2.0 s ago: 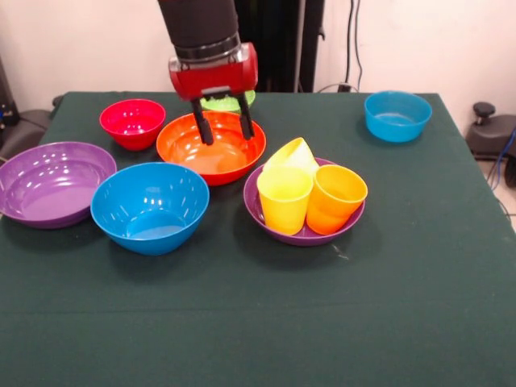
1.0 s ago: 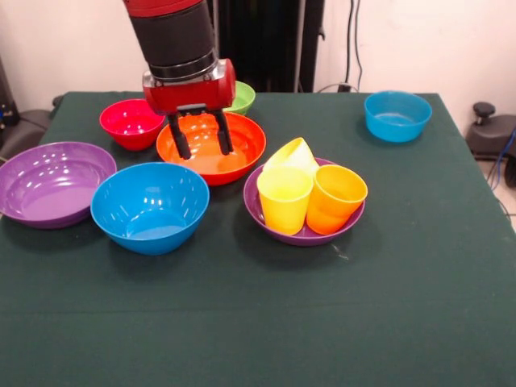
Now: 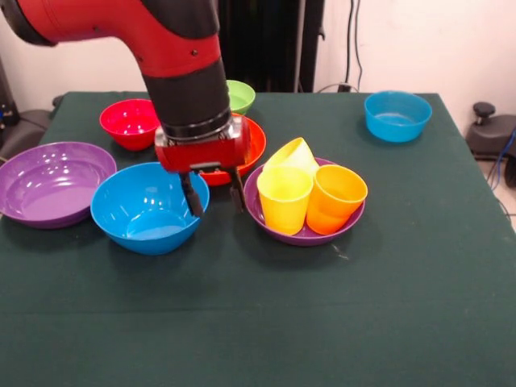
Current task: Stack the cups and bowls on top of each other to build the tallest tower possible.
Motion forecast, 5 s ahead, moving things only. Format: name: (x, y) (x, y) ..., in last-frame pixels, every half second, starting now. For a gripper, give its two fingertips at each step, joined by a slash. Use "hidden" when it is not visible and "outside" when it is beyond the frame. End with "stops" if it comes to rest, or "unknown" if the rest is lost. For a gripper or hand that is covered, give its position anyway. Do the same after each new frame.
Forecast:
gripper: (237, 209)/(205, 212) (235, 228)/(204, 231) (222, 225)/(191, 228) (212, 204)/(180, 206) (204, 200)/(171, 202) (203, 202)/(172, 203) (208, 207)/(178, 209) (223, 206)/(195, 208) (224, 205)/(197, 207) (225, 205)/(197, 208) (219, 215)/(192, 217)

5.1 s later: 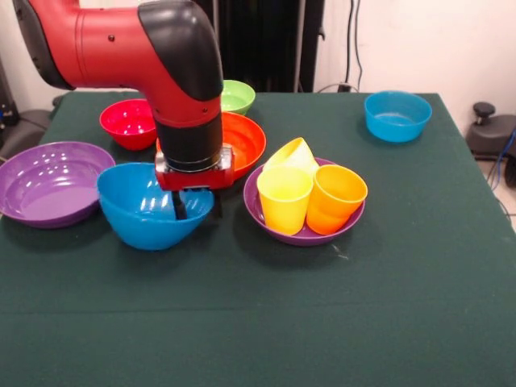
large blue bowl: (154, 205) (121, 217) (114, 211) (128, 177) (184, 139) (265, 129) (304, 129) (300, 139) (281, 140) (267, 141) (257, 147)
shallow purple bowl: (54, 185) (43, 181) (38, 180) stops
shallow purple bowl: (304, 202) (304, 202) (304, 202) (304, 202) (304, 202) (304, 202) (304, 202) (301, 200) (297, 198) stops
yellow cup: (285, 199) (285, 199) (285, 199) (285, 199) (285, 199) (285, 199) (284, 199) (282, 198) (278, 195) (274, 194) (270, 193)
orange cup: (335, 199) (335, 199) (335, 199) (335, 199) (335, 199) (335, 199) (335, 199) (333, 197) (329, 195) (326, 195) (322, 195)
gripper: (209, 220)/(189, 221) (177, 231)/(173, 231) (166, 221)/(163, 221) (185, 166)/(185, 166) (246, 134)/(246, 134) (340, 127)/(340, 127) (364, 132)/(364, 132) (349, 147)/(349, 147) (327, 144)/(327, 144) (317, 152)/(317, 152) (306, 163)/(306, 163)

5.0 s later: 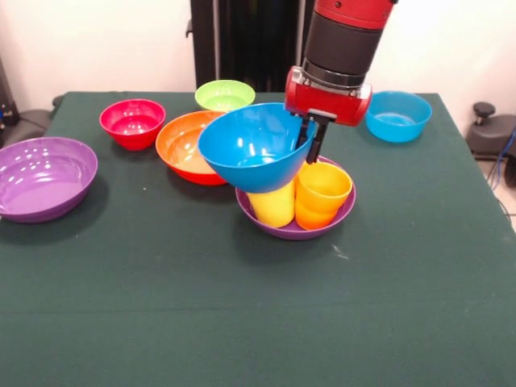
large blue bowl: (257, 147) (260, 149) (260, 149) (263, 150) (263, 151) (264, 153) (265, 156) (268, 158) (268, 159) (278, 160) (302, 164)
yellow cup: (270, 193) (271, 193) (271, 193) (272, 194) (273, 194) (274, 195) (276, 197) (278, 198) (279, 199) (276, 199) (268, 200)
gripper: (306, 161)/(306, 161) (308, 168)/(308, 168) (308, 168)/(308, 168) (310, 169)/(310, 169) (310, 172)/(310, 172) (312, 178)/(312, 178) (313, 181)/(313, 181) (317, 184)/(317, 184) (317, 184)/(317, 184) (322, 185)/(316, 183) (352, 202)/(330, 196)

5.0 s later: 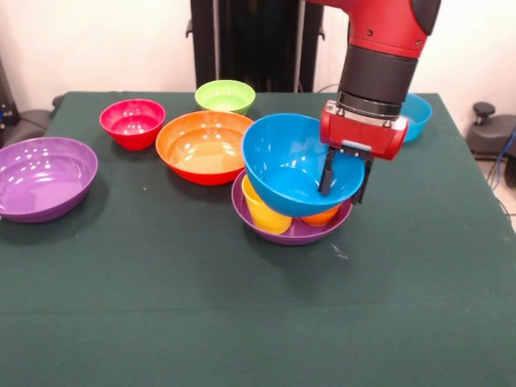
large blue bowl: (302, 164) (302, 166) (301, 165) (288, 160) (265, 150) (255, 148) (255, 148) (254, 148) (252, 146) (251, 143) (251, 142)
shallow purple bowl: (292, 202) (292, 202) (292, 202) (287, 201) (278, 200) stops
yellow cup: (268, 200) (268, 200) (268, 200) (262, 197) (252, 190) stops
orange cup: (323, 192) (323, 192) (323, 192) (317, 192) (307, 193) (304, 193) stops
gripper: (352, 202)/(327, 195) (353, 205)/(333, 199) (353, 205)/(333, 199) (346, 202)/(327, 196) (318, 188)/(305, 183) (303, 186)/(293, 182) (303, 186)/(293, 182) (304, 184)/(293, 180) (300, 172)/(295, 170) (299, 162)/(296, 161) (299, 161)/(296, 160)

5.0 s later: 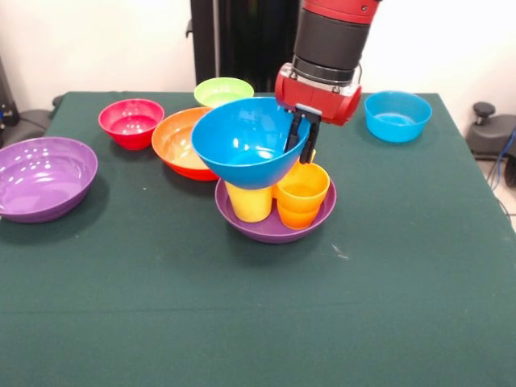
large blue bowl: (251, 142) (252, 142) (264, 143) (269, 148) (270, 149) (272, 148) (272, 142) stops
gripper: (299, 161)/(296, 160) (299, 161)/(296, 160) (314, 168)/(288, 158) (317, 168)/(291, 158) (317, 168)/(291, 158) (319, 164)/(292, 154) (317, 143)/(291, 133) (319, 140)/(293, 130) (322, 142)/(296, 132) (320, 138)/(293, 128) (325, 121)/(298, 113)

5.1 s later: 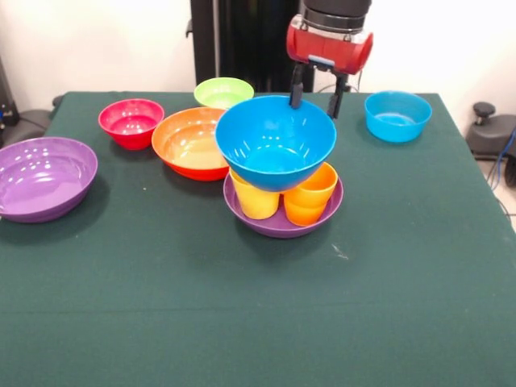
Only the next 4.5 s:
large blue bowl: (276, 143) (285, 145) (297, 147) (314, 150) stops
gripper: (328, 118)/(300, 109) (334, 120)/(306, 114) (346, 122)/(317, 117) (357, 114)/(328, 111) (354, 107)/(324, 103) (333, 109)/(303, 104) (321, 101)/(292, 95) (316, 77)/(286, 71) (310, 79)/(278, 72) (305, 99)/(271, 91)

